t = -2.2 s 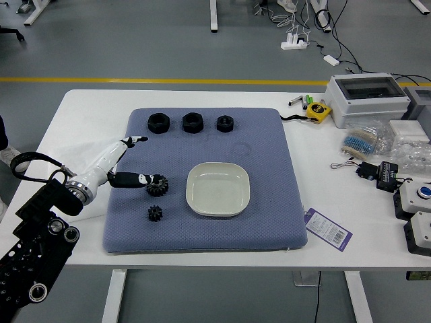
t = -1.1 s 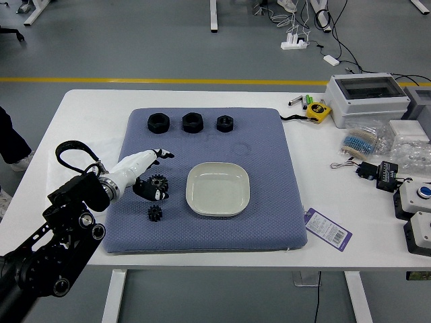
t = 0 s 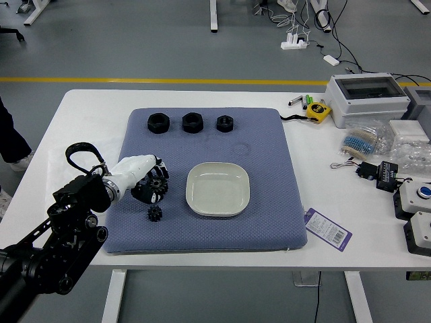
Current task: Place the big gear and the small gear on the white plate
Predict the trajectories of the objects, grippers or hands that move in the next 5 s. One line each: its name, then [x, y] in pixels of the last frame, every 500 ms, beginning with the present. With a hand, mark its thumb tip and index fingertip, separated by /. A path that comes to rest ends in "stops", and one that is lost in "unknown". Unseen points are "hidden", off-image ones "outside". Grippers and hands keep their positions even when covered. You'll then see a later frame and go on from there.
big black gear: [157, 185] [157, 186] [160, 173] [195, 173] [217, 185] [222, 190] stops
black and white robot hand: [161, 197]/[168, 177] [160, 199]/[167, 180] [166, 185]/[170, 166] [199, 186]/[206, 165] [221, 195]/[227, 163] [215, 192]/[218, 149] [182, 197]/[186, 156] [158, 221]/[173, 185] [157, 227]/[174, 200] [154, 222]/[165, 206] [152, 221]/[161, 209]

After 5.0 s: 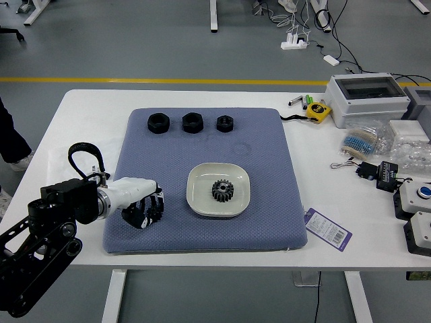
small black gear: [154, 213] [154, 209] [175, 190] [199, 187] [203, 196] stops
black and white robot hand: [152, 221]/[161, 209] [152, 216]/[162, 204] [172, 198]/[183, 186] [198, 194]/[210, 174] [212, 202]/[220, 168] [219, 154]/[210, 114] [190, 135]/[176, 107] [115, 110]/[128, 100] [66, 104]/[98, 103] [56, 115]/[91, 113] [62, 125]/[89, 121]

